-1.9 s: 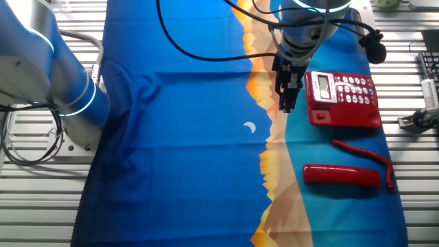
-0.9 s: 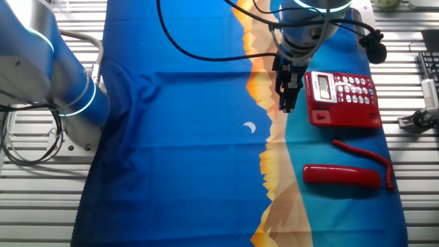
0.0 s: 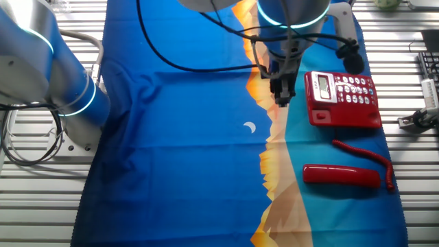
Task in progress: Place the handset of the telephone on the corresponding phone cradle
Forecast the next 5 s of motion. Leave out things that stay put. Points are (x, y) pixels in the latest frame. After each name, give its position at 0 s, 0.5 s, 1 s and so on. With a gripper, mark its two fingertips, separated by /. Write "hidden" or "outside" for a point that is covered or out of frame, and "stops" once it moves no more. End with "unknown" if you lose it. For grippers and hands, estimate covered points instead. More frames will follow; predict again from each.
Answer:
gripper: (279, 81)/(281, 103) (281, 91)/(282, 94) (281, 93)/(281, 93) (283, 99)/(283, 99) (287, 103)/(287, 103) (289, 108)/(289, 108) (291, 113)/(291, 113) (293, 117)/(293, 117) (293, 120)/(293, 120) (295, 125)/(295, 125) (295, 128)/(295, 128)

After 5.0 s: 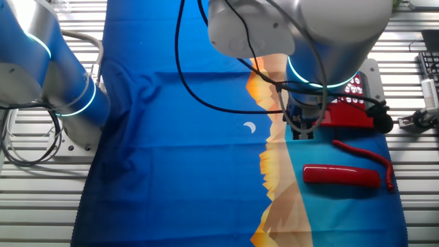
gripper: (295, 127)/(295, 127) (300, 128)/(300, 128) (300, 128)/(300, 128) (300, 129)/(300, 129) (297, 132)/(297, 132) (288, 135)/(288, 135) stops

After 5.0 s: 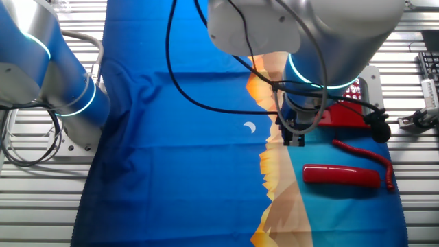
gripper: (286, 135)/(286, 135) (287, 135)/(287, 135) (287, 135)/(287, 135) (287, 135)/(287, 135) (287, 135)/(287, 135) (286, 134)/(286, 134) (287, 135)/(287, 135) (288, 135)/(288, 135) (293, 142)/(293, 142) (306, 151)/(306, 151) (319, 157)/(319, 157)

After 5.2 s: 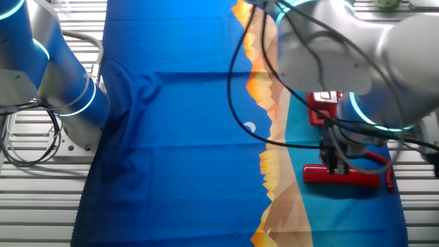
gripper: (322, 159)/(322, 159) (334, 163)/(334, 163) (336, 164)/(336, 164) (339, 165)/(339, 166) (339, 163)/(340, 171) (339, 161)/(342, 174) stops

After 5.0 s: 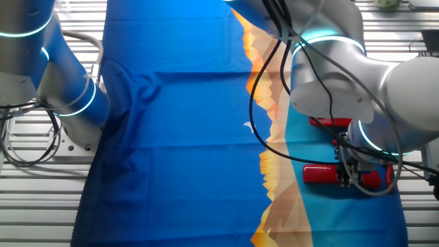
gripper: (339, 161)/(340, 176) (339, 161)/(340, 176) (339, 161)/(341, 176) (339, 161)/(341, 176) (339, 161)/(340, 176) (339, 161)/(340, 176) (340, 163)/(342, 178) (344, 165)/(345, 180) (347, 165)/(349, 183) (347, 161)/(350, 191) (347, 165)/(350, 190)

